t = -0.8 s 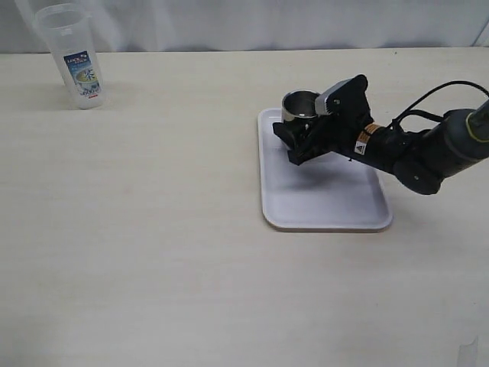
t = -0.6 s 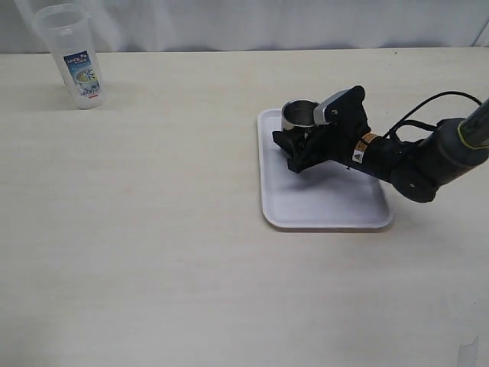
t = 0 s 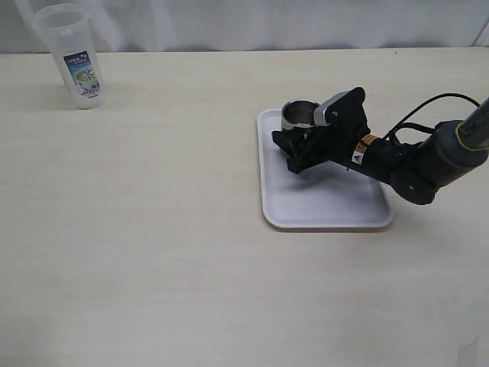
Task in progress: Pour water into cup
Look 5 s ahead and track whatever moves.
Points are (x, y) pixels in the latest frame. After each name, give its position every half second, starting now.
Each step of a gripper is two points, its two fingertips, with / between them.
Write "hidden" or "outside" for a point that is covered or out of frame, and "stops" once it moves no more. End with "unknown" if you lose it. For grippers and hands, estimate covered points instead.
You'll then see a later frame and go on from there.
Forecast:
robot's right gripper: (273, 134)/(301, 114) (269, 143)/(308, 115) (268, 120)/(309, 87) (282, 42)/(319, 21) outside outside outside stops

